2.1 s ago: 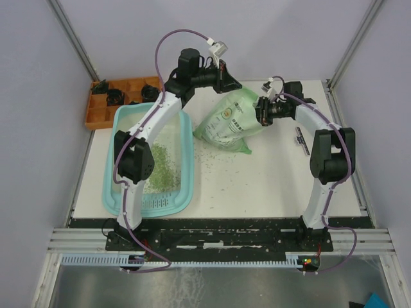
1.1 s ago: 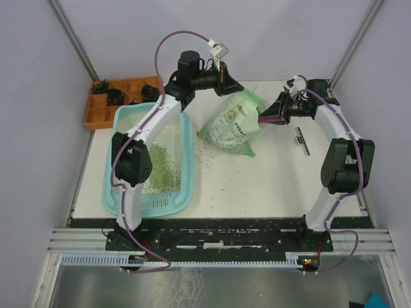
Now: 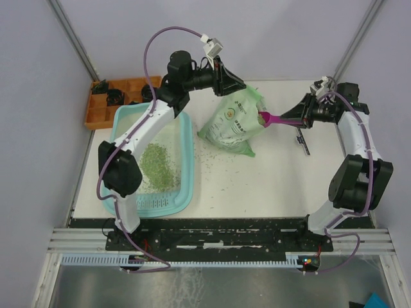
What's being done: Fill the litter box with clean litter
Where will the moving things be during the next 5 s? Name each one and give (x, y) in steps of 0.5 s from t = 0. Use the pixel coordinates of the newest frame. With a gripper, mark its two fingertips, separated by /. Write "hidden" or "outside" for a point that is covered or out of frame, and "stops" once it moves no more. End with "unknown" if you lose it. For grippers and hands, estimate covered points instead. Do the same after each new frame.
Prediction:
magenta scoop: (274, 119) (281, 116) (284, 114) (288, 110) (292, 106) (287, 97) (273, 91) (247, 92) (225, 95) (201, 104) (174, 127)
robot's left gripper: (244, 82)/(246, 86) (241, 80)/(243, 84) (241, 82)/(242, 86) (237, 78)/(239, 82) (230, 76)/(233, 80) (228, 76)/(231, 79) (220, 70)/(223, 73) (194, 62)/(198, 64) (185, 61)/(190, 63) (170, 60)/(176, 61) (156, 63)/(162, 65)
robot's right gripper: (280, 118)/(281, 121) (290, 116)/(291, 119) (297, 113)/(298, 116) (303, 110)/(303, 113) (307, 107)/(307, 110) (310, 96)/(310, 99) (292, 89)/(291, 92) (266, 91)/(266, 94) (244, 90)/(244, 93) (218, 100)/(218, 103) (191, 121)/(191, 123)

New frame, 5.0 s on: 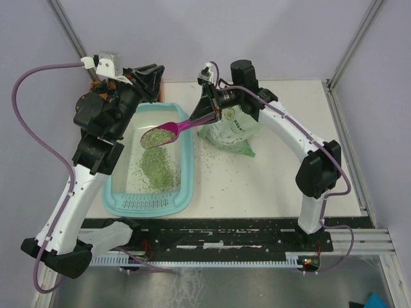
magenta scoop: (171, 130) (170, 128) (168, 125) (170, 115) (170, 107) (161, 117) (187, 97) (254, 68) (301, 67) (295, 93) (288, 104)
robot's left gripper: (156, 64)/(162, 65) (151, 66)/(157, 67) (149, 69)/(155, 70) (150, 73)/(155, 74) (152, 76)/(157, 77) (142, 81)/(148, 81) (140, 81)/(151, 81) (180, 73)/(191, 76) (221, 66)/(230, 73) (225, 73)/(230, 77) (242, 89)/(243, 91)
robot's right gripper: (189, 121)/(190, 124) (176, 127)/(178, 128) (176, 127)/(179, 127) (180, 108)/(183, 107) (178, 105)/(181, 103) (168, 118)/(170, 113) (178, 107)/(181, 103) (261, 63)/(265, 64) (313, 71)/(315, 73) (307, 93)/(310, 96) (306, 101)/(309, 103)

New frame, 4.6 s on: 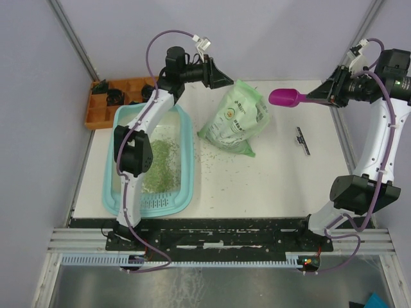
green litter bag: (235, 119) (233, 122) (232, 124) (230, 125) (230, 124) (229, 124) (230, 123) (230, 124) (230, 124) (227, 124) (225, 124)
magenta scoop: (295, 98) (285, 106) (276, 115) (267, 120) (261, 120) (255, 119) (251, 121) hidden hidden hidden hidden
robot's left gripper: (230, 79)/(234, 82) (243, 92)/(243, 92) (241, 96)/(241, 96) (238, 101)/(238, 101) (237, 99)/(237, 99) (236, 97)/(236, 97) (236, 95)/(236, 95) (237, 93)/(237, 93) stops
robot's right gripper: (307, 96)/(310, 98) (305, 102)/(308, 105) (283, 110)/(286, 111) (269, 119)/(273, 120) (259, 121)/(263, 121) (252, 114)/(256, 114) (251, 118)/(255, 118) (249, 119)/(253, 118) (243, 122)/(246, 121) (239, 125)/(243, 123) (236, 124)/(239, 123)

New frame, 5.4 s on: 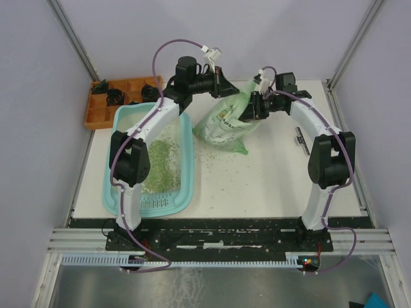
magenta scoop: hidden hidden hidden hidden (245, 107) (250, 108) (255, 109) (260, 111) (267, 115) (272, 116) (275, 113)
robot's right gripper: (239, 122)/(242, 121) (241, 121)/(243, 122) (241, 119)/(243, 121) (244, 109)/(246, 111) (249, 103)/(250, 106) (255, 103)/(256, 106) (264, 103)/(265, 106) (270, 108)/(271, 111) (277, 114)/(278, 116) (285, 113)/(286, 116) (292, 110)/(292, 113)

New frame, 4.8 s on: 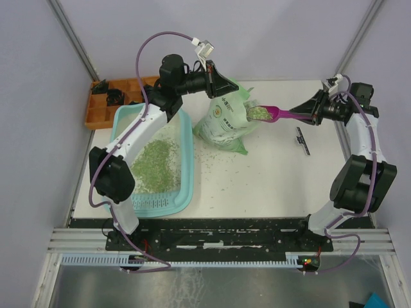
magenta scoop: (274, 114) (278, 109) (281, 103) (283, 96) (284, 90) (265, 87) (246, 85) (219, 90) (188, 111) (169, 133) (163, 145)
robot's left gripper: (239, 88)/(239, 88) (238, 86)/(238, 86) (235, 82)/(235, 82) (228, 78)/(228, 78) (219, 73)/(219, 73) (202, 70)/(202, 70) (187, 70)/(187, 70) (176, 72)/(176, 72) (162, 75)/(162, 75) (153, 83)/(153, 83) (151, 86)/(151, 86)
robot's right gripper: (290, 112)/(290, 114) (294, 107)/(294, 110) (298, 101)/(298, 105) (301, 95)/(301, 98) (303, 90)/(302, 93) (283, 85)/(283, 88) (266, 82)/(266, 85) (239, 83)/(239, 86) (205, 104)/(205, 106) (178, 128)/(179, 130) (171, 137)/(173, 138)

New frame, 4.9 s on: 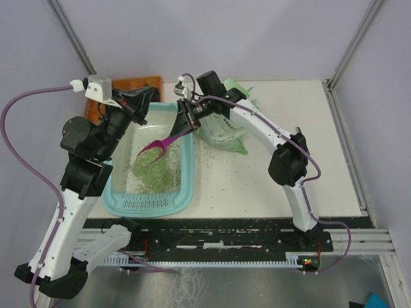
magenta scoop: (162, 146) (164, 138) (166, 122) (169, 102) (171, 108) (241, 78) (296, 74) (288, 91) (280, 101) (266, 109) (258, 120)
robot's left gripper: (152, 85)/(152, 85) (141, 88)/(141, 88) (138, 89)/(138, 89) (139, 89)/(139, 89) (138, 88)/(149, 88) (176, 81)/(191, 85) (213, 74)/(227, 80) (221, 73)/(225, 75) (231, 85)/(233, 86) (231, 89)/(231, 89) (228, 91)/(228, 91)
robot's right gripper: (171, 137)/(173, 137) (172, 137)/(175, 136) (172, 118)/(175, 117) (179, 95)/(182, 92) (176, 111)/(178, 107) (238, 82)/(242, 79) (307, 74)/(314, 71) (294, 95)/(298, 95) (291, 96)/(294, 96) (276, 103)/(280, 103) (261, 117)/(264, 117)

